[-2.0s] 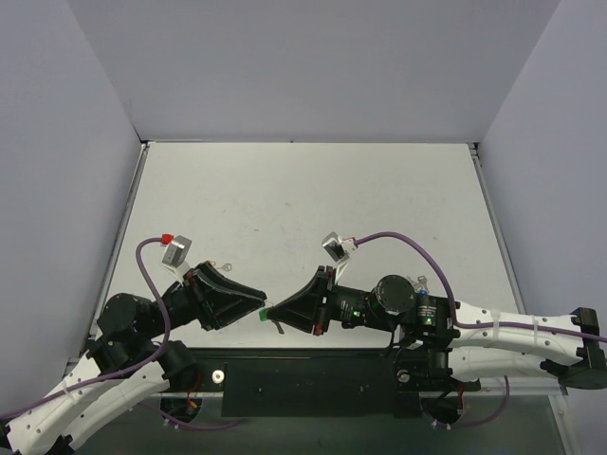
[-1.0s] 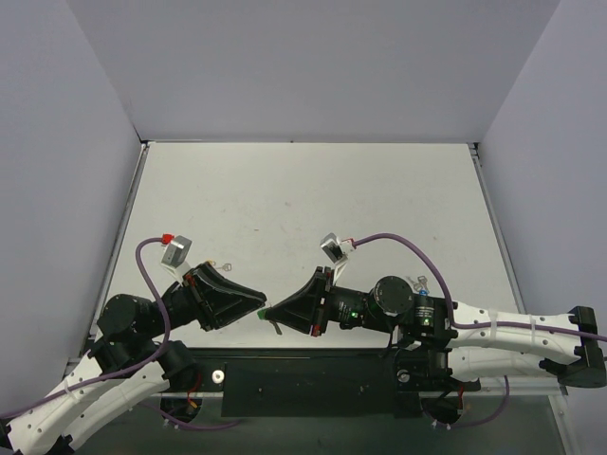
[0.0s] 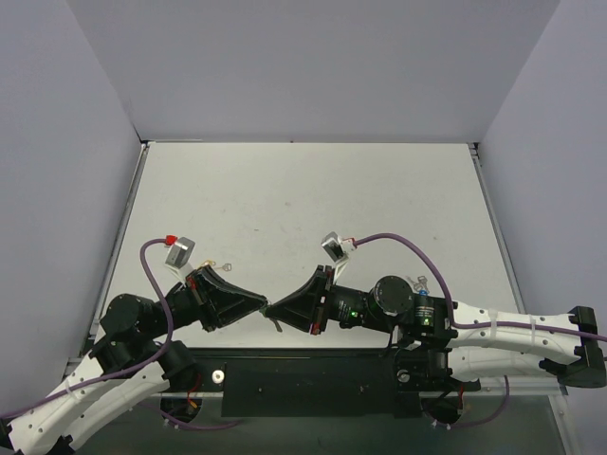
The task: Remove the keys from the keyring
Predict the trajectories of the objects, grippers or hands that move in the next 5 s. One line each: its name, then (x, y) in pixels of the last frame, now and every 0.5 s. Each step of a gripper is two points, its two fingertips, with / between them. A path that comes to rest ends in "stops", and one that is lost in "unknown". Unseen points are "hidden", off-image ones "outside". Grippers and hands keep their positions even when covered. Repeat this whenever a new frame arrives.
green key tag with ring: (266, 310) (266, 322) (265, 338) (264, 331) (263, 323) (264, 314) (263, 315) (262, 315) (260, 315) (261, 315) (261, 323)
silver key: (272, 319) (275, 329) (277, 345) (272, 340) (269, 334) (273, 325) (270, 325) (269, 325) (267, 324) (268, 325) (270, 332)
robot's left gripper: (266, 299)/(266, 299) (268, 310)/(268, 310) (270, 326)/(270, 326) (269, 323)/(268, 330) (266, 307)/(266, 324) (257, 298)/(256, 309) (256, 296)/(255, 303) (259, 297)/(258, 301) (260, 298)/(259, 301) (261, 301)/(261, 301) (262, 309)/(262, 309)
robot's right gripper: (266, 310)/(267, 309) (268, 319)/(269, 317) (266, 336)/(267, 334) (263, 337)/(264, 335) (259, 327)/(261, 325) (266, 317)/(267, 315) (263, 317)/(264, 315) (262, 317)/(263, 315) (260, 316)/(261, 315) (261, 317)/(262, 315) (262, 323)/(263, 321)

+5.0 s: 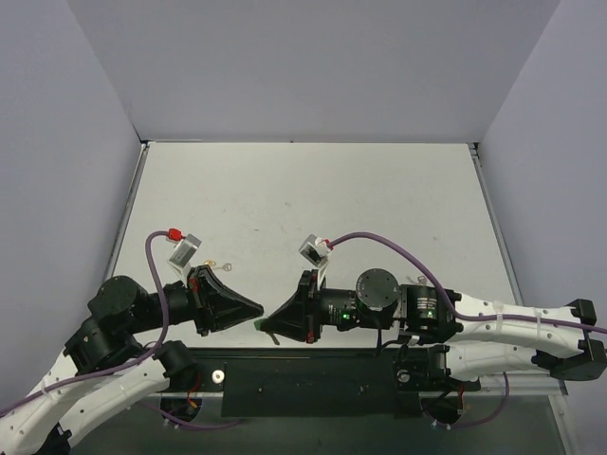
green key tag with ring: (261, 323) (261, 331) (258, 331) (257, 328) (257, 324) (257, 320) (261, 321) (269, 325) (276, 313) (274, 302) (271, 289)
silver key: (270, 333) (266, 342) (263, 341) (262, 338) (262, 334) (262, 331) (265, 330) (273, 334) (281, 321) (283, 310) (280, 299)
robot's left gripper: (263, 309)/(263, 309) (267, 321)/(267, 321) (263, 320)/(263, 320) (257, 310)/(258, 319) (257, 305)/(257, 314) (258, 300)/(259, 308) (250, 282)/(253, 298) (263, 297)/(260, 312) (269, 290)/(264, 306) (270, 269)/(270, 281) (266, 257)/(260, 272)
robot's right gripper: (262, 323)/(263, 322) (257, 333)/(258, 331) (255, 332)/(256, 330) (254, 331)/(255, 329) (254, 327)/(255, 325) (254, 322)/(256, 320) (258, 320)/(259, 318) (267, 327)/(267, 325) (274, 314)/(274, 312) (275, 304)/(274, 302) (275, 294)/(273, 293)

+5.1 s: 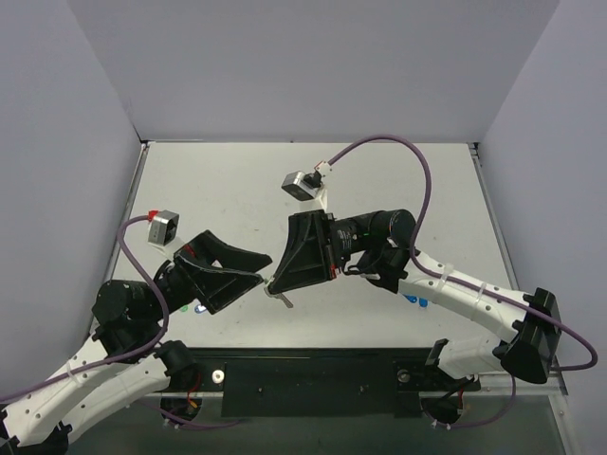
green key tag with ring: (270, 286) (267, 285) (267, 283) (263, 282) (264, 279) (266, 281) (261, 291) (258, 301) (257, 310) (268, 330) (271, 331)
silver key: (279, 296) (276, 292) (276, 290) (278, 281) (278, 279) (280, 292) (279, 306) (277, 316) (276, 333) (279, 343) (280, 343)
robot's left gripper: (270, 257)/(261, 274) (268, 261)/(255, 281) (268, 264)/(255, 279) (269, 274)/(259, 283) (272, 274)/(272, 274) (271, 272)/(271, 272) (267, 285)/(267, 285) (265, 298)/(265, 298) (264, 298)/(264, 300) (260, 290)/(257, 297) (260, 298)/(255, 310)
robot's right gripper: (271, 287)/(269, 287) (266, 283)/(265, 283) (266, 281)/(265, 281) (268, 272)/(267, 272) (269, 270)/(267, 270) (276, 285)/(274, 285) (272, 298)/(271, 297) (272, 311)/(271, 310) (272, 324)/(271, 322) (274, 336)/(273, 335) (274, 337)/(274, 336)

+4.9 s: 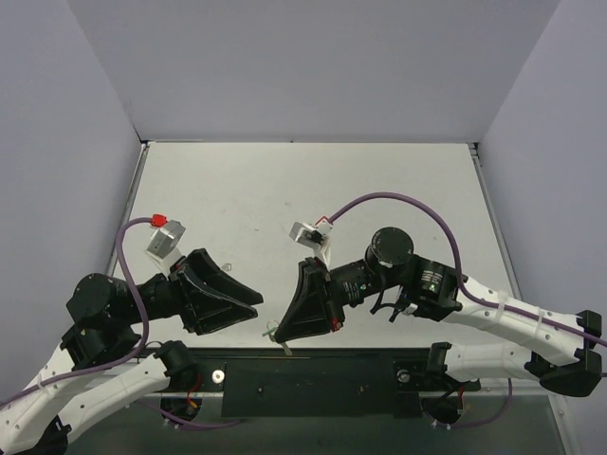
green key tag with ring: (271, 331) (269, 331) (267, 328) (267, 323) (268, 321) (269, 324) (269, 331) (269, 338) (265, 339) (259, 324) (260, 305)
silver key: (281, 343) (278, 341) (277, 337) (277, 331) (277, 328) (278, 328) (279, 329) (279, 329) (278, 321) (292, 285) (317, 284)
robot's left gripper: (262, 296)/(257, 309) (265, 301)/(261, 311) (269, 302)/(265, 311) (270, 304)/(267, 310) (268, 306)/(268, 306) (269, 311)/(269, 311) (269, 317)/(269, 317) (267, 326)/(267, 326) (264, 329)/(264, 329) (257, 312)/(257, 312) (253, 294)/(253, 294)
robot's right gripper: (276, 338)/(275, 336) (274, 337)/(273, 335) (271, 332)/(270, 330) (270, 325)/(270, 324) (271, 322)/(270, 321) (272, 323)/(272, 322) (275, 326)/(275, 324) (273, 324)/(274, 323) (271, 319)/(272, 317) (289, 279)/(290, 278) (316, 279)/(318, 279)

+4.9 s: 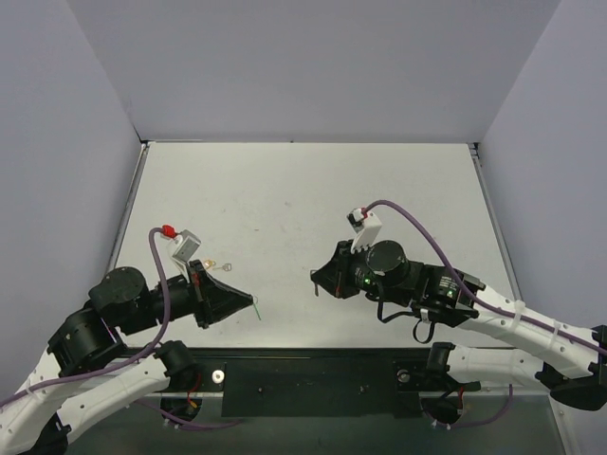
green key tag with ring: (257, 309) (276, 284) (274, 256) stops
silver key: (315, 282) (331, 293) (338, 299) (341, 300) (336, 294) (310, 267) (309, 262) (305, 268) stops
robot's left gripper: (252, 298)/(252, 298) (274, 275)/(274, 275) (263, 246)/(283, 244) (254, 236)/(279, 235) (218, 271)/(245, 272) (213, 277)/(242, 277) (213, 278)/(242, 278) (213, 278)/(242, 278) (214, 278)/(242, 277) (214, 278)/(243, 277) (210, 276)/(239, 273)
robot's right gripper: (313, 277)/(314, 276) (329, 287)/(331, 287) (338, 293)/(340, 293) (338, 296)/(340, 296) (333, 285)/(336, 284) (310, 264)/(312, 264) (292, 247)/(313, 245) (301, 249)/(333, 246) (346, 242)/(381, 240) (410, 252)/(445, 255) (445, 273)/(479, 281)

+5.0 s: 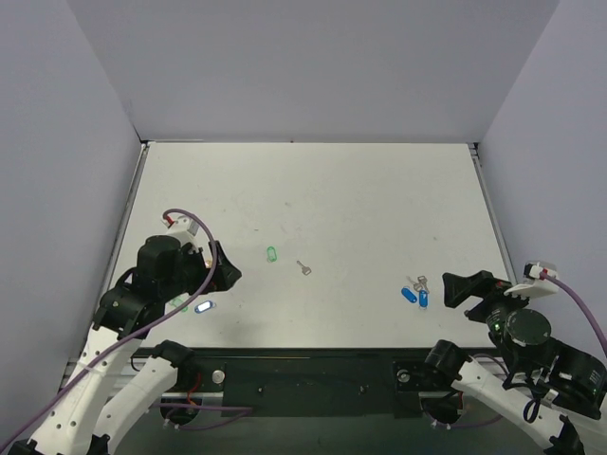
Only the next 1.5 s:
robot's right gripper: (445, 274)/(479, 282) (425, 285)/(463, 287) (401, 301)/(437, 291) (408, 300)/(443, 291)

